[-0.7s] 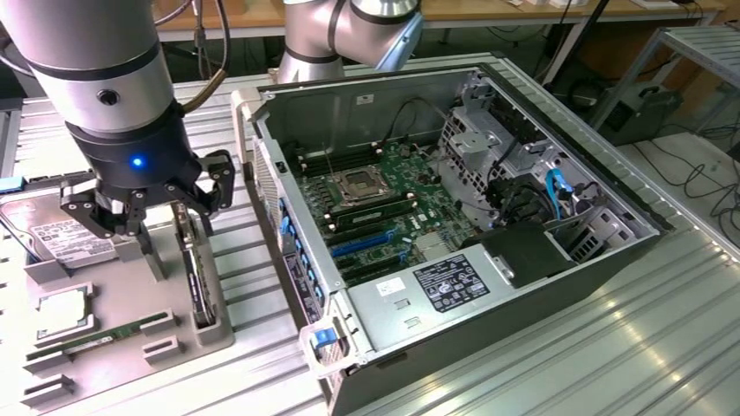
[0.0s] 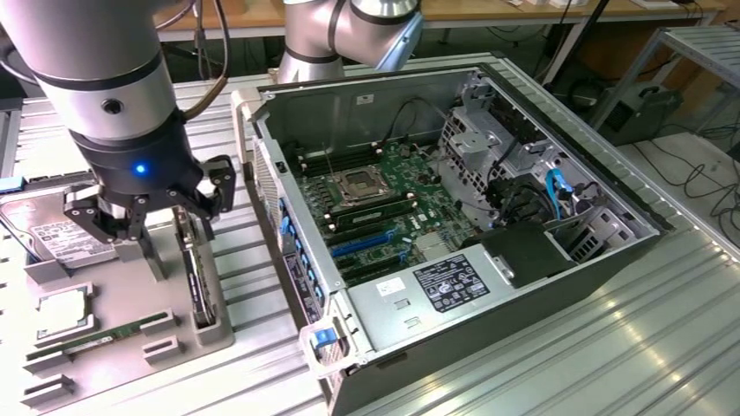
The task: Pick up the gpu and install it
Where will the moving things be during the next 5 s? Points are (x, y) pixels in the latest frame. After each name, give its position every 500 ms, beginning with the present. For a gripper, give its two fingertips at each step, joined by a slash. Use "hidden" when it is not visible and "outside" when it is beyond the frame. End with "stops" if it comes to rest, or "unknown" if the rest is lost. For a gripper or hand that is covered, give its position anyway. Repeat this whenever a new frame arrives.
gripper: (208, 236)/(154, 251) (208, 238)/(155, 254) (209, 241)/(156, 257) (209, 245)/(157, 260) (210, 247)/(158, 263) (211, 249)/(159, 265) (211, 250)/(160, 265) (211, 251)/(160, 266) (213, 254)/(162, 269) (214, 258)/(164, 273) (215, 262)/(166, 277)

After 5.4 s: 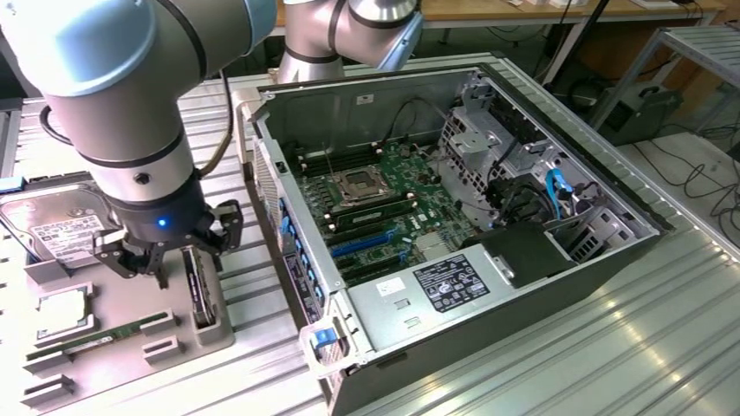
gripper: (216, 266)/(168, 281) (218, 270)/(169, 284) (214, 272)/(174, 284) (212, 274)/(177, 284) (212, 275)/(177, 285) (206, 277)/(184, 284) stops

